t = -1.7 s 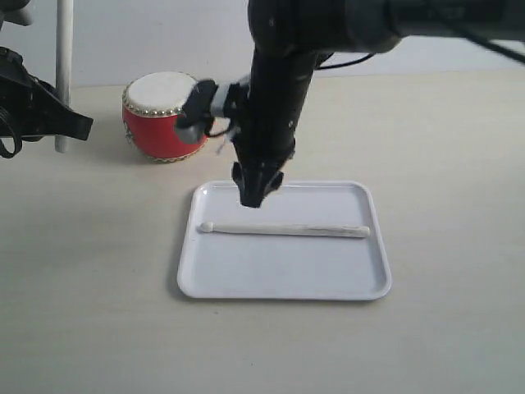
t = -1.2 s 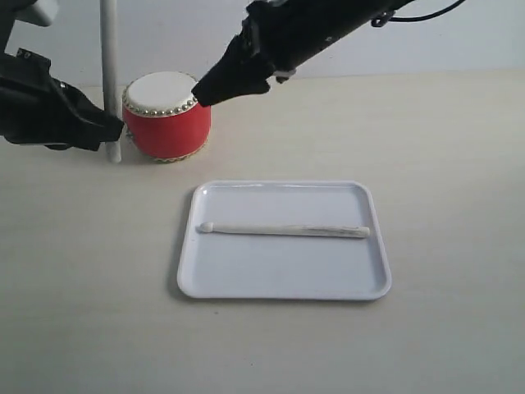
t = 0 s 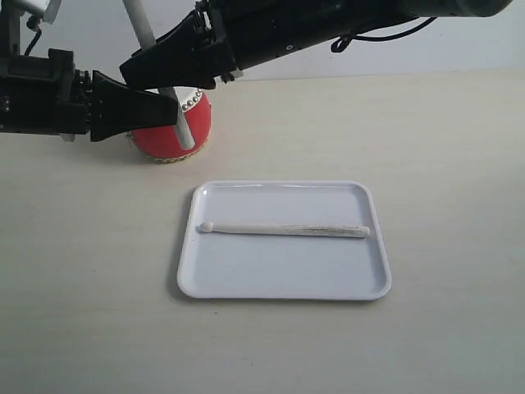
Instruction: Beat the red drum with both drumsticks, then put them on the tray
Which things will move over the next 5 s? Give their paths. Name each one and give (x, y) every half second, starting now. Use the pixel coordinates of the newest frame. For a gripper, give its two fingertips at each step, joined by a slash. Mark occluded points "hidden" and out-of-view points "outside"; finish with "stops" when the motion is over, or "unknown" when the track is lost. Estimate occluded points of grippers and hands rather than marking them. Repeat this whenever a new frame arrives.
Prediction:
white wooden drumstick: (152, 53) (157, 54) (202, 69) (272, 132) (282, 198) (285, 203) (285, 207) (285, 216) stops
robot's left gripper: (178, 111)/(182, 115) (179, 112)/(182, 115) (124, 98)/(145, 100) (74, 92)/(95, 83) (75, 93)/(96, 83) (77, 93)/(97, 83) (78, 93)/(97, 83) (78, 93)/(97, 83) (87, 94)/(88, 94) (28, 75)/(28, 75) outside
robot's right gripper: (123, 78)/(135, 66) (128, 73)/(133, 70) (196, 86)/(203, 81) (296, 164)/(299, 155) (303, 220)/(303, 211) (306, 224)/(306, 215) (305, 226)/(306, 217) (298, 213)/(301, 192) (270, 127)/(275, 117) (311, 75)/(312, 74) outside

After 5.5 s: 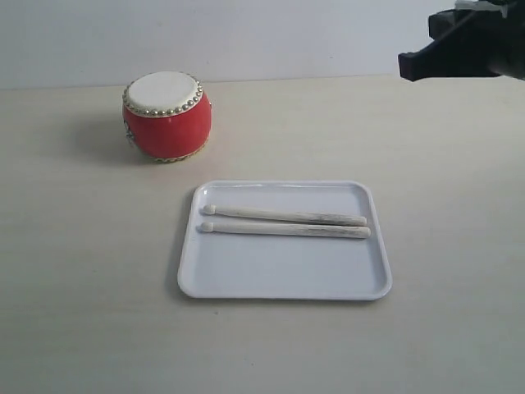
robot's right gripper: (432, 27)/(432, 27) (404, 42)/(404, 42) (404, 42)/(404, 42) (404, 42)/(404, 42) (404, 42)/(404, 42) (404, 42)/(404, 42) (404, 42)/(404, 42) (404, 42)/(404, 42) (404, 42)/(404, 42) (404, 84)/(404, 84) outside

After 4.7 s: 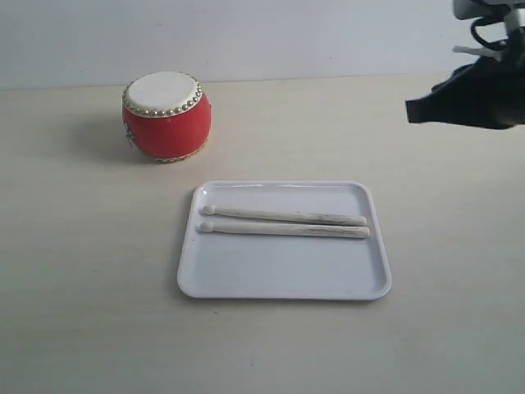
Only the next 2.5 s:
robot's right gripper: (436, 97)/(436, 97) outside outside outside outside outside

